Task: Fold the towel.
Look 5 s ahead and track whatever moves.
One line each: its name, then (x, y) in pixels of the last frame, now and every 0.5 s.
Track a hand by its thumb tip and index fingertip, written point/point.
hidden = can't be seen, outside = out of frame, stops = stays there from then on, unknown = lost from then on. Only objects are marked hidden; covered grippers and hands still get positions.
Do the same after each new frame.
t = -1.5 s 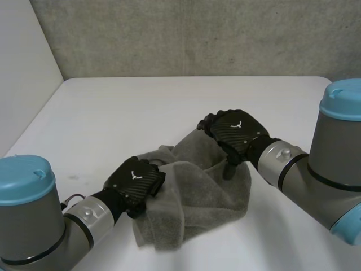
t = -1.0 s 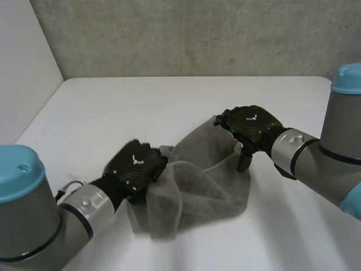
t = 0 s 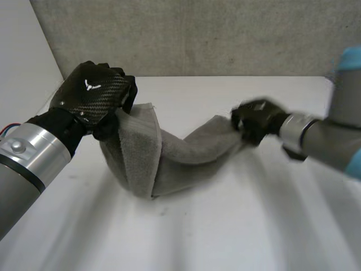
gray towel: (165, 151) (172, 130) (179, 110) (187, 110) (188, 159) (182, 173) (178, 177) (177, 176) (175, 174) (173, 175) (182, 143)
left black robot hand: (117, 125)/(126, 113) (112, 109)/(121, 98) (107, 93)/(116, 82) (104, 103)/(113, 92) (120, 157)/(134, 137) (149, 158)/(169, 123) (159, 154)/(178, 119) (155, 147)/(170, 122) (151, 139)/(162, 125) (126, 130)/(135, 121) (101, 115)/(109, 102)
right black robot hand: (246, 140)/(235, 129) (243, 110)/(231, 99) (239, 81)/(227, 69) (227, 93)/(213, 82) (208, 192)/(186, 174) (217, 214)/(186, 181) (228, 222)/(194, 181) (240, 220)/(208, 176) (253, 218)/(222, 172) (239, 220)/(214, 173) (269, 96)/(260, 84)

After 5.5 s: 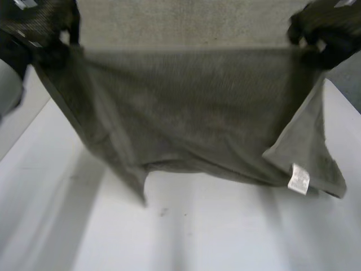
gray towel: (195, 117) (191, 120) (187, 123) (187, 127) (187, 130) (185, 131) (190, 123) (205, 106) (207, 104) (199, 112) (191, 120)
left black robot hand: (67, 56)/(74, 45) (82, 78)/(89, 67) (97, 100)/(104, 89) (98, 103)/(105, 93) (92, 104)/(98, 93) (89, 106)/(95, 97) (88, 105)/(95, 95) (81, 94)/(88, 84) (82, 99)/(90, 88) (90, 114)/(97, 104) (97, 128)/(104, 119)
right black robot hand: (306, 59)/(293, 43) (281, 96)/(268, 83) (256, 134)/(244, 124) (251, 162)/(236, 136) (259, 180)/(252, 135) (273, 158)/(271, 147) (287, 130)/(281, 119) (319, 82)/(312, 70) (318, 79)/(311, 68) (297, 106)/(288, 95) (275, 133)/(264, 123)

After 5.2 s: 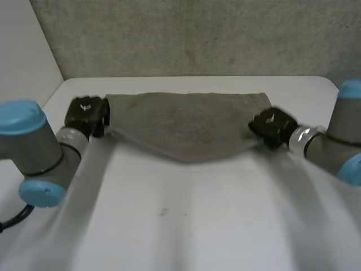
gray towel: (188, 123) (190, 124) (195, 121) (203, 113) (200, 156) (199, 146) (199, 146) (199, 146) (227, 147) (236, 148) (221, 150)
left black robot hand: (100, 134)/(107, 125) (98, 136)/(106, 126) (90, 130)/(97, 120) (69, 113)/(78, 102) (98, 139)/(104, 132) (114, 124)/(121, 104) (118, 130)/(129, 86) (108, 145)/(119, 93) (104, 155)/(112, 102) stops
right black robot hand: (266, 143)/(255, 134) (280, 149)/(272, 140) (303, 132)/(296, 123) (340, 81)/(332, 71) (301, 136)/(289, 128) (285, 121)/(272, 102) (288, 126)/(270, 90) (297, 156)/(280, 124) (331, 149)/(318, 130) (336, 142)/(323, 126) (302, 154)/(289, 137)

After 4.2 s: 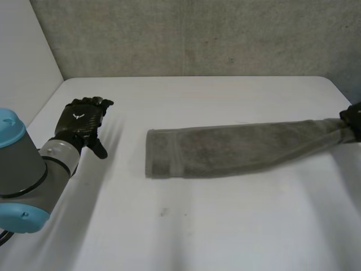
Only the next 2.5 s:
gray towel: (245, 147) (230, 149) (215, 150) (203, 152) (206, 154) (208, 157)
left black robot hand: (104, 156)/(113, 103) (104, 156)/(112, 102) (104, 156)/(112, 102) (104, 154)/(112, 100) (107, 147)/(116, 90) (111, 139)/(119, 81)
right black robot hand: (356, 134)/(344, 119) (323, 146)/(309, 130) (289, 159)/(275, 141) (256, 168)/(243, 150) (228, 166)/(214, 149) (200, 164)/(186, 148)

